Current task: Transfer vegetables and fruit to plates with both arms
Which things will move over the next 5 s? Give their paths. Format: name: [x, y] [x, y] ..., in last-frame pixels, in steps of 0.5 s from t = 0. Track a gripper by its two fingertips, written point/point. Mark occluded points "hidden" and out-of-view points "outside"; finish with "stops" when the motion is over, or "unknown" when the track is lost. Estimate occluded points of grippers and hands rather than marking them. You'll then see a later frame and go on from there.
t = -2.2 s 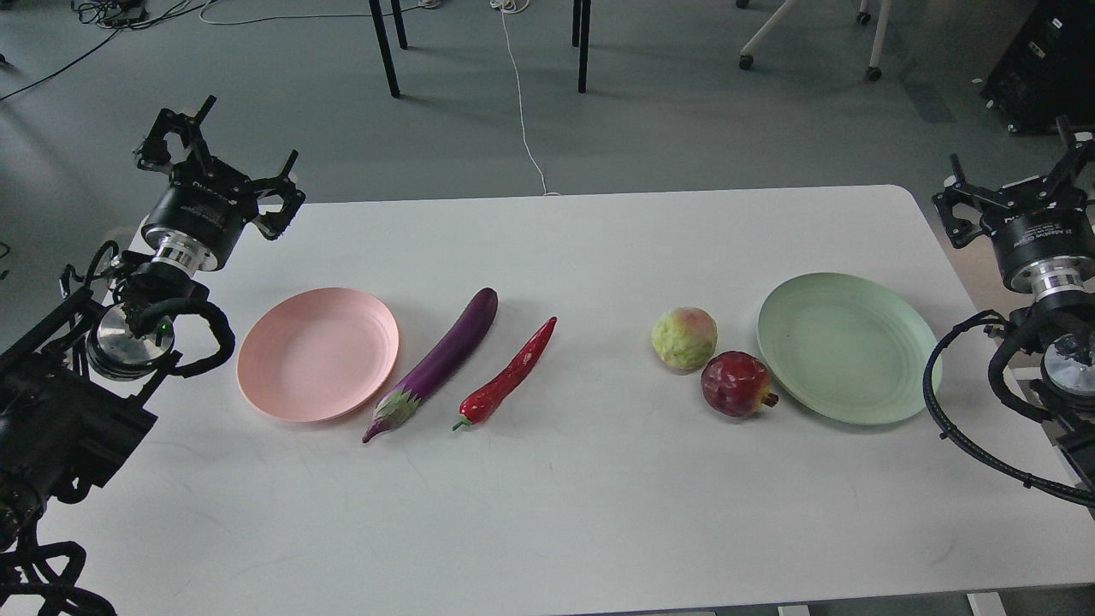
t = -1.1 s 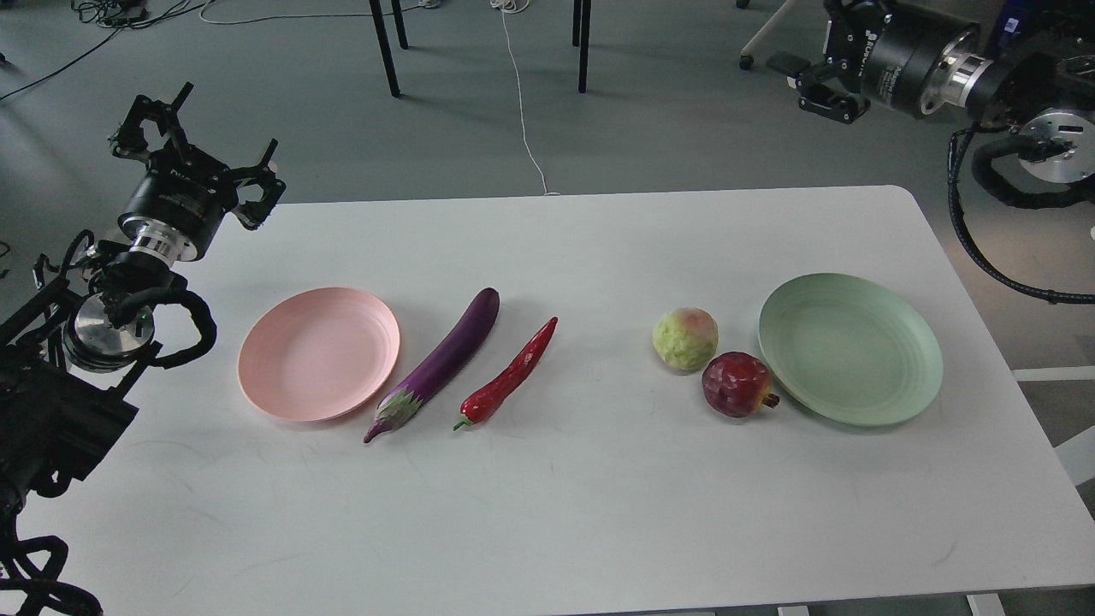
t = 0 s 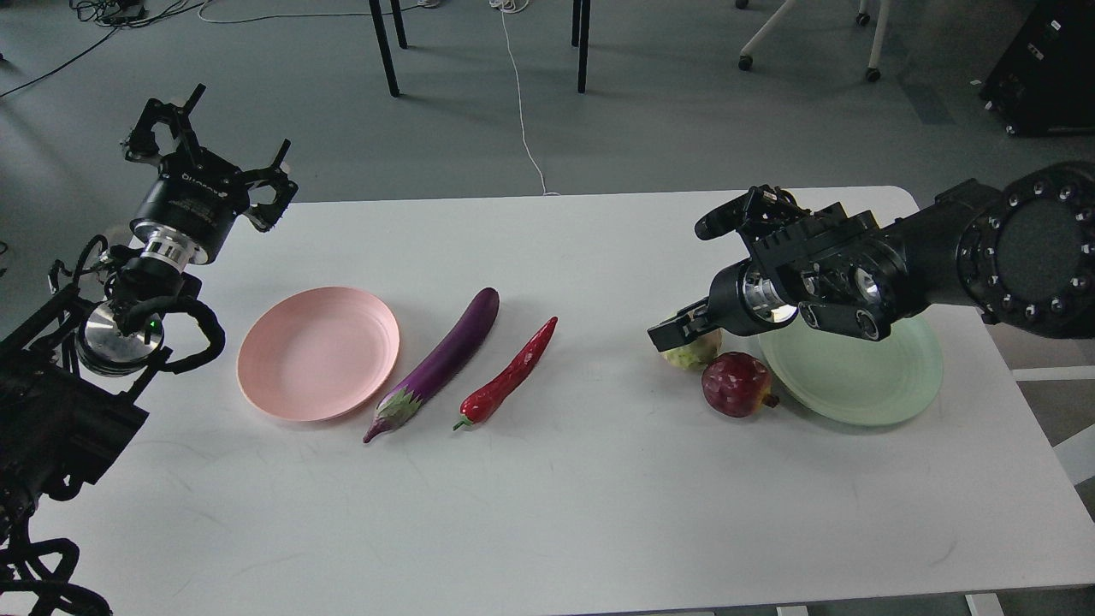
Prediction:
green-pink round fruit: [686, 339] [683, 338] [681, 324] [701, 308] [772, 280] [829, 312] [816, 322] [816, 322] hidden hidden [816, 322]
dark red pomegranate: [737, 383] [737, 385] [737, 383] [737, 383] [737, 383] [737, 383] [737, 383] [737, 383] [737, 373] [775, 342] [844, 332]
robot's left gripper: [204, 90]/[284, 139] [186, 104]/[265, 151] [185, 106]/[264, 152] [179, 107]/[259, 153] [173, 104]/[253, 151] [176, 105]/[256, 152] [174, 105]/[254, 151] [160, 104]/[241, 151] [154, 106]/[235, 153] [148, 104]/[230, 151] [144, 106]/[226, 153]
robot's right gripper: [655, 338]/[705, 311] [662, 351]/[704, 329] [681, 335]/[709, 319] [695, 319]/[716, 307] [790, 271]/[815, 262] [825, 326]/[877, 314] [765, 280]/[826, 268] [724, 370]/[772, 329] [714, 400]/[745, 374] [757, 314]/[783, 297] [835, 331]/[868, 320]

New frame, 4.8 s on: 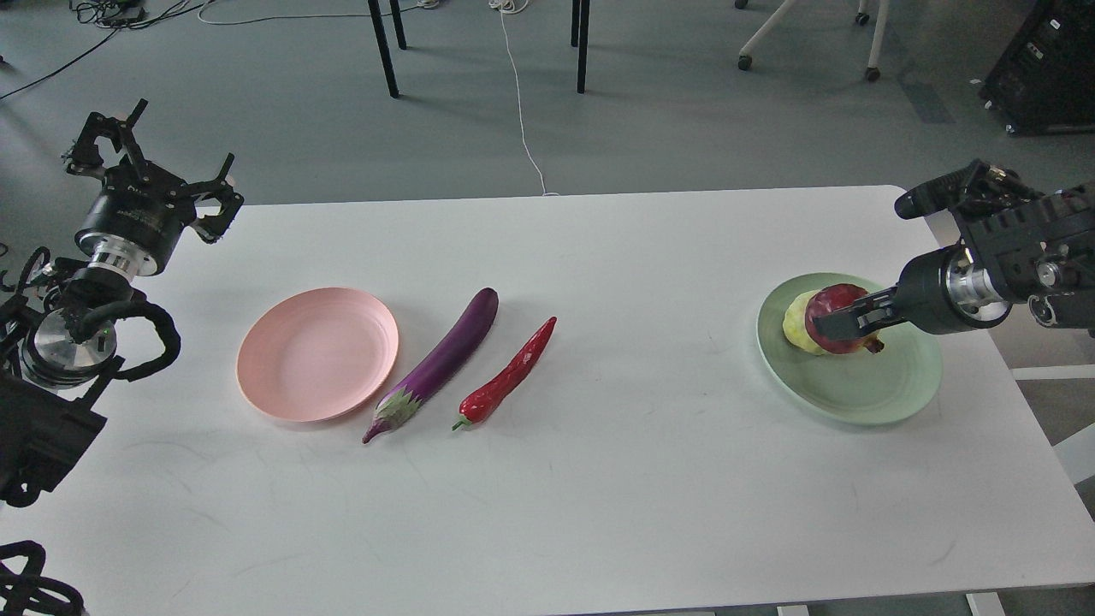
dark red pomegranate: [842, 318] [848, 357] [837, 382] [862, 388] stops
purple eggplant: [438, 363] [438, 363] [438, 363] [438, 363] [438, 363] [443, 361] [438, 363] [438, 363] [439, 361] [436, 318] [292, 337]
robot's left gripper: [145, 105]/[228, 152] [142, 107]/[225, 154] [135, 106]/[218, 153] [142, 104]/[219, 159] [316, 93]/[328, 166] [444, 204]/[406, 233] [491, 328]/[443, 294] [486, 355]/[456, 326] [470, 357]/[457, 345] [456, 282]/[442, 274] [322, 312]/[297, 301]
robot's right gripper: [825, 324]/[855, 313] [839, 376]/[878, 362] [839, 379]/[898, 358] [799, 167]/[852, 180] outside/[899, 38] outside/[919, 81] [1006, 101]/[915, 160] [1026, 117]/[929, 169] [1019, 122]/[923, 172] [1037, 108]/[937, 160] [1033, 100]/[932, 152]

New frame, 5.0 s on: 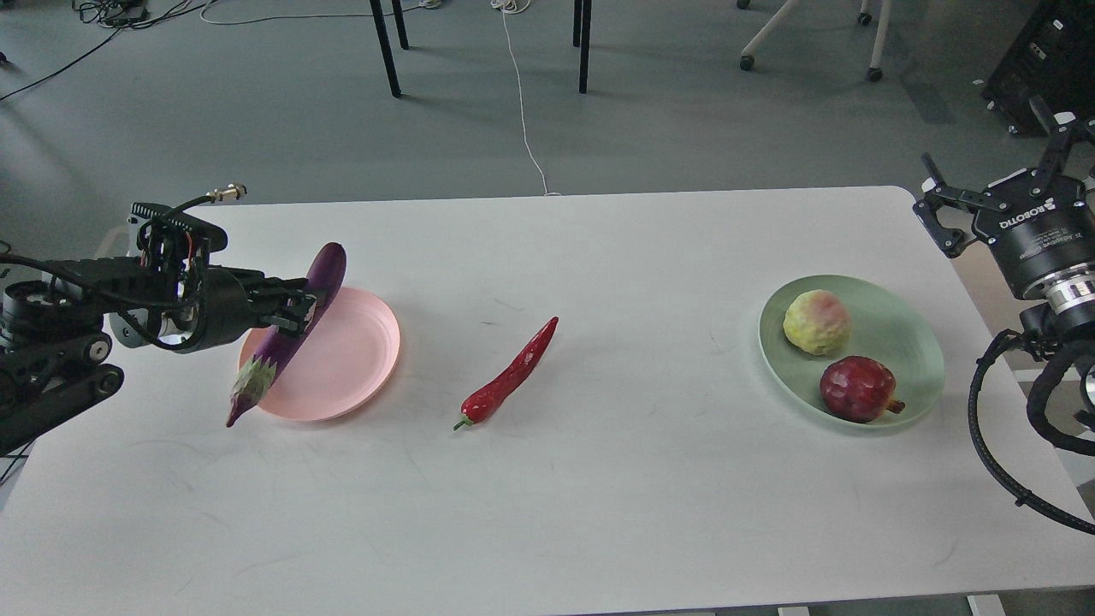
purple eggplant: [289, 334] [318, 368] [293, 371] stops
red chili pepper: [508, 376] [508, 376] [508, 376] [508, 376] [505, 369] [490, 326] [412, 324] [376, 343] [356, 354] stops
robot's left gripper: [323, 305]/[302, 296] [340, 321]/[292, 301] [522, 290]/[479, 258] [541, 398]/[512, 356] [512, 400]/[501, 384] [508, 355]/[501, 347] [385, 343]/[369, 328] [383, 357]/[343, 321] [442, 147]/[397, 168] [407, 35]/[425, 109] [300, 39]/[368, 94]
robot's right gripper: [1033, 101]/[932, 152] [1042, 103]/[941, 155] [1081, 100]/[976, 153] outside/[1017, 160] outside/[1020, 155] outside/[1023, 156] outside/[1019, 154] outside/[1022, 154] outside/[1034, 134] outside/[1041, 75] [1023, 1]/[922, 50]

